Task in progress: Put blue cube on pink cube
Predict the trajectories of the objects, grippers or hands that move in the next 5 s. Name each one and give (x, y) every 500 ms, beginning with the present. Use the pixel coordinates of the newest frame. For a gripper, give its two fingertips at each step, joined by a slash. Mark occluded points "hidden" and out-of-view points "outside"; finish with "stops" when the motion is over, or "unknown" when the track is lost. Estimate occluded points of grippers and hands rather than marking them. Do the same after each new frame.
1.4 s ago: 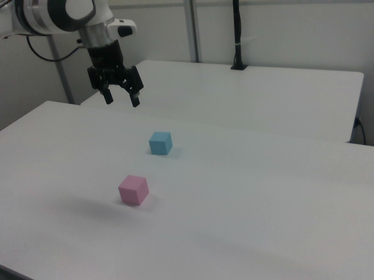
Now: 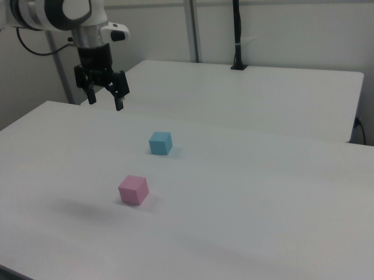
blue cube: (161, 143) (161, 143) (161, 143) (161, 143) (160, 139) (155, 137) (136, 145) (119, 153) (124, 163) (129, 172) (133, 173)
black robot gripper: (92, 103)/(119, 109) (109, 103)/(133, 109) (128, 119)/(151, 124) (148, 137)/(169, 140) (150, 135)/(169, 139) (144, 135)/(162, 140) (124, 143)/(144, 149) (107, 150)/(128, 157) (112, 160)/(132, 167) (117, 169)/(137, 176) (121, 169)/(142, 177)

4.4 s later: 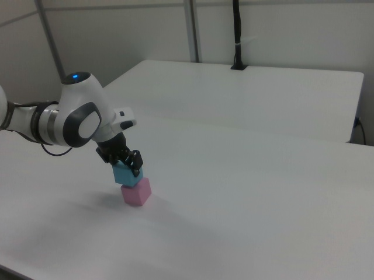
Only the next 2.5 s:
blue cube: (128, 171) (133, 173) (138, 174) stops
black robot gripper: (116, 169)/(136, 176) (121, 169)/(141, 177) (125, 170)/(146, 178) (123, 168)/(147, 177) (115, 147)/(141, 154) (110, 133)/(136, 138)

